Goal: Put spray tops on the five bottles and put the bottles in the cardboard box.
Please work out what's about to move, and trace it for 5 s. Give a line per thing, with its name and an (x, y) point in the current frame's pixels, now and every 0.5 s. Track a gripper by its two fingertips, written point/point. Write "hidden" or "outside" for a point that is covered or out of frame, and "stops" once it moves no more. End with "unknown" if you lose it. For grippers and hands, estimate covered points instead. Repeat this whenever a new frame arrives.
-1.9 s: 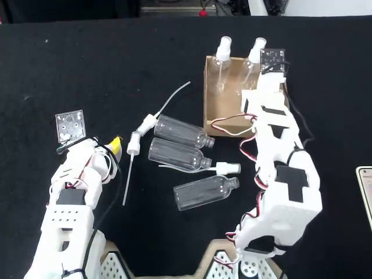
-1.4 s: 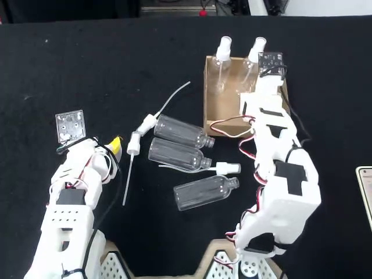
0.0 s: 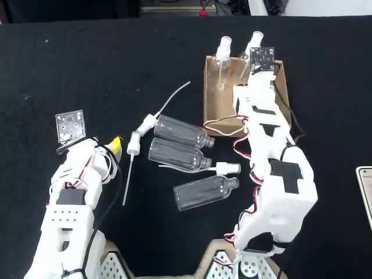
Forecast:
right gripper: (247, 94)/(253, 95) (245, 94)/(251, 95) (242, 94)/(248, 95) (235, 94)/(242, 94) (229, 94)/(236, 94) (226, 93)/(232, 93) (228, 92)/(234, 91) stops

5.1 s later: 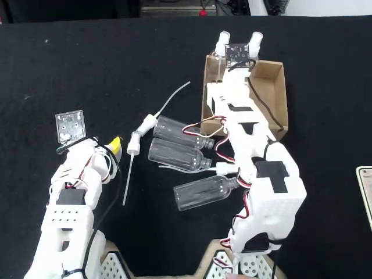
left gripper: (117, 138)/(121, 139) (117, 138)/(121, 139) (117, 138)/(121, 139) (117, 138)/(121, 139) (117, 138)/(121, 139) (117, 138)/(121, 139) (117, 138)/(121, 139) (117, 138)/(121, 139) (110, 138)/(113, 138) (77, 136)/(81, 135) (74, 135)/(78, 134)
right gripper: (229, 90)/(235, 90) (229, 90)/(235, 90) (244, 89)/(250, 90) (259, 89)/(265, 90) (259, 89)/(265, 90) (255, 89)/(262, 90) (255, 90)/(261, 91) (258, 89)/(265, 90) (239, 105)/(247, 104) (174, 144)/(187, 135) (167, 165)/(181, 147)

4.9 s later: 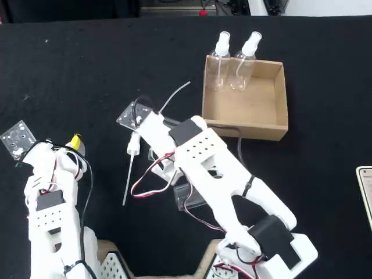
clear plastic bottle: (179, 155) (179, 155) (180, 157) (224, 172) (268, 187) (302, 200) (311, 194) (303, 202) (302, 203) (299, 204) (304, 197)
white spray top: (208, 169) (208, 172) stops
right gripper: (167, 164)/(181, 148) (166, 169)/(181, 145) (169, 166)/(181, 145) (215, 182)/(228, 162) (262, 197)/(276, 178) (299, 210)/(313, 192) (307, 204)/(324, 188) (328, 203)/(349, 187) (324, 217)/(346, 200) (319, 231)/(339, 212) (319, 219)/(339, 206)

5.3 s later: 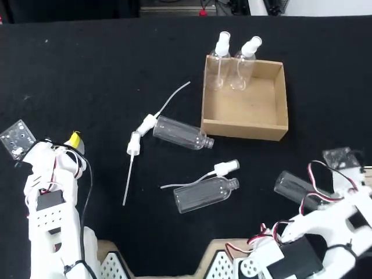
clear plastic bottle: (307, 194) (298, 181) (292, 169) (290, 164) (293, 171) (295, 178) (298, 176) (304, 171) hidden hidden hidden
right gripper: (319, 212)/(339, 202) (310, 185)/(330, 187) (300, 162)/(318, 176) (294, 148)/(313, 169) (296, 149)/(317, 169) (298, 150)/(320, 170) (297, 157)/(322, 170) (298, 163)/(324, 168) (300, 162)/(326, 165) (303, 158)/(328, 164) (307, 158)/(330, 164)

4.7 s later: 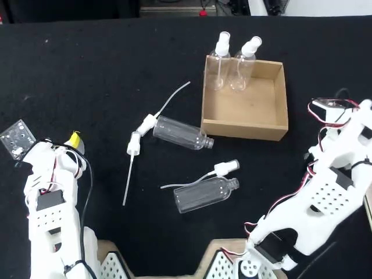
clear plastic bottle: hidden hidden hidden hidden (340, 137) (340, 128) (335, 131) (332, 137) (335, 141) (338, 144) (339, 142)
right gripper: (307, 158)/(330, 164) (307, 159)/(330, 164) (328, 152)/(349, 162) (339, 139)/(360, 151) (333, 132)/(355, 144) (326, 124)/(351, 136) (322, 124)/(347, 136) (319, 128)/(345, 141) (320, 130)/(351, 147) (321, 130)/(358, 151) (321, 128)/(360, 149)

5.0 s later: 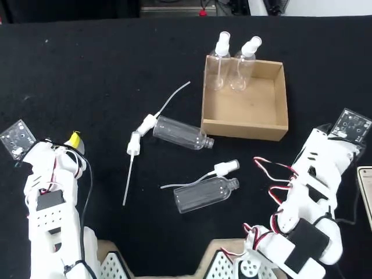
clear plastic bottle: (339, 142) (340, 141) (340, 141) (316, 138) (292, 134) (269, 133) (256, 141) (252, 145) (248, 147) (230, 147) (177, 142)
white spray top: (131, 161) (131, 161) (131, 161) (131, 161) (131, 161) (131, 161) (131, 161) (130, 161) (122, 158) (104, 139) (83, 90)
left gripper: (73, 133)/(77, 132) (73, 133)/(77, 132) (73, 133)/(77, 132) (86, 134)/(90, 134) (99, 136)/(103, 135) (111, 137)/(120, 138) (121, 139)/(145, 143) (122, 144)/(146, 144) (120, 142)/(134, 143) (102, 120)/(117, 121) (69, 81)/(92, 73)
right gripper: (321, 128)/(360, 149) (327, 124)/(363, 144) (327, 127)/(353, 143) (302, 126)/(329, 138) (278, 126)/(305, 133) (256, 127)/(283, 130) (242, 136)/(270, 137) (239, 141)/(266, 141) (235, 145)/(262, 143) (215, 145)/(244, 140) (159, 138)/(189, 124)

